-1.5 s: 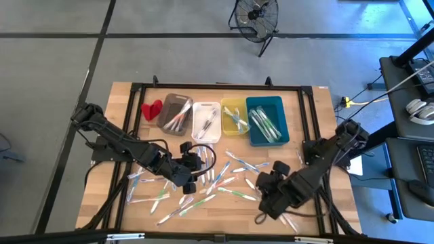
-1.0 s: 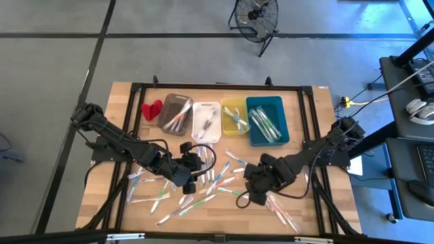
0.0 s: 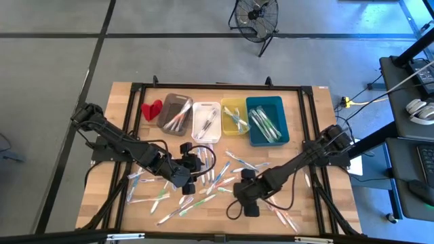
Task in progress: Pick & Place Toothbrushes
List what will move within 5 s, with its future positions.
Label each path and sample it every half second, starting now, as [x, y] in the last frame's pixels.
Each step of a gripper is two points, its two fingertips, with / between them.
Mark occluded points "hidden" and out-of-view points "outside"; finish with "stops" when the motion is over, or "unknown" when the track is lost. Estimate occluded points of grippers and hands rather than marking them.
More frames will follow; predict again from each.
green toothbrush: [237, 194] [235, 193] [234, 193] [234, 192] hidden hidden hidden hidden hidden [274, 127] [271, 126]
robot's right gripper: [242, 202]/[241, 191] [241, 199]/[240, 190] [240, 197]/[240, 189] [238, 195]/[238, 194] [242, 186]/[242, 186] [256, 173]/[256, 172] [256, 159]/[257, 158] [278, 131]/[279, 130] [275, 124]/[275, 123] [271, 125]/[271, 124] [267, 127]/[270, 125]

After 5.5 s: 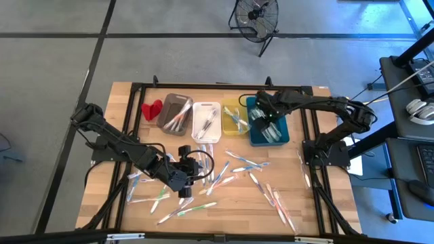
purple toothbrush: [146, 171] [146, 171] [146, 171] [146, 171] [146, 171] [146, 172] [146, 173] [151, 169] [159, 162] hidden hidden
robot's left gripper: [202, 168]/[202, 176] [178, 169]/[179, 176] [156, 156]/[159, 163] [154, 161]/[156, 167] [156, 160]/[159, 166] [156, 161]/[158, 167] [155, 165]/[157, 169] [158, 166]/[158, 167] [171, 157]/[171, 158] [213, 139]/[213, 140] [215, 106]/[216, 106]
robot's right gripper: [263, 125]/[270, 120] [263, 130]/[269, 125] [260, 144]/[265, 138] [254, 158]/[257, 153] [251, 166]/[253, 160] [247, 170]/[249, 163] [246, 168]/[248, 163] [245, 167]/[246, 162] [247, 174]/[248, 169] [249, 179]/[250, 176] [249, 178]/[250, 176]

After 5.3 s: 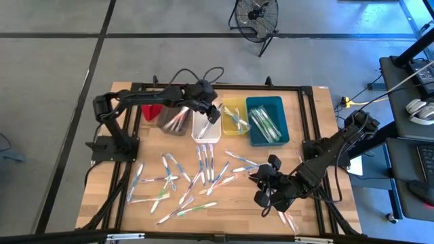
robot's left gripper: [219, 112]/[219, 113] [211, 114]/[212, 115] [210, 112]/[214, 115] [211, 112]/[216, 117] [209, 112]/[213, 118] [205, 114]/[209, 120] [197, 138]/[201, 145] [196, 155]/[199, 163] [195, 172]/[198, 180] stops
robot's right gripper: [249, 178]/[250, 176] [249, 179]/[251, 175] [249, 179]/[251, 175] [249, 177]/[250, 174] [249, 178]/[250, 174] [250, 180]/[251, 177] [256, 193]/[257, 187] [269, 189]/[271, 184] [274, 194]/[278, 188] [267, 195]/[270, 189] [284, 207]/[288, 203]

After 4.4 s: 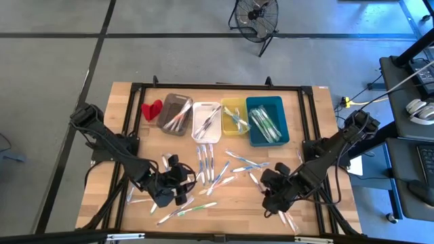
red toothbrush: [285, 212] [285, 212] [285, 212] [286, 212] [286, 211] [286, 209] [294, 204] hidden hidden [232, 189] [230, 189]
robot's left gripper: [195, 173]/[197, 182] [195, 174]/[197, 182] [195, 174]/[197, 182] [195, 174]/[197, 182] [195, 174]/[197, 182] [195, 174]/[197, 182] [195, 173]/[197, 182] [206, 175]/[209, 183] [225, 190]/[223, 200] [230, 185]/[228, 195] [232, 182]/[230, 192]
robot's right gripper: [262, 193]/[265, 186] [282, 203]/[285, 200] [287, 215]/[293, 209] [287, 216]/[293, 210] [287, 216]/[291, 211] [289, 211]/[289, 211] [296, 203]/[296, 202] [265, 188]/[265, 188] [243, 188]/[243, 188] [235, 188]/[235, 188] [233, 188]/[233, 188]

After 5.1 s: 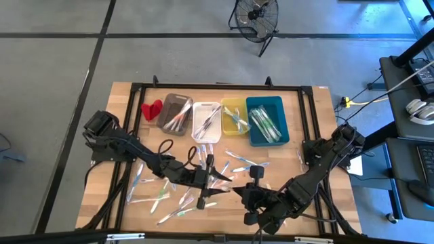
red toothbrush: [229, 188] [229, 189] [210, 168] [173, 120] [171, 117] [174, 117] [175, 119] stops
robot's left gripper: [232, 182]/[230, 192] [231, 188]/[231, 189] [220, 173]/[220, 173] [191, 120]/[191, 121] [173, 100]/[173, 101] [178, 107]/[179, 107] [180, 110]/[180, 110] [178, 115]/[178, 115] [179, 113]/[182, 116] [176, 124]/[180, 128] [165, 159]/[168, 165]
robot's right gripper: [233, 188]/[233, 188] [233, 194]/[233, 190] [239, 204]/[240, 189] stops

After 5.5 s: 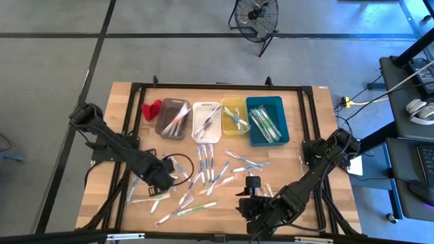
purple toothbrush: [159, 179] [159, 179] [159, 179] [159, 179] [159, 180] hidden hidden [203, 119] [204, 121] stops
robot's left gripper: [155, 172]/[157, 178] [154, 172]/[155, 178] [157, 177]/[158, 183] [157, 177]/[158, 183] [158, 182]/[158, 182] [157, 175]/[157, 175] [173, 150]/[173, 150] [210, 122]/[211, 122] [215, 116]/[215, 116] [210, 118]/[210, 119] [208, 125]/[209, 126]

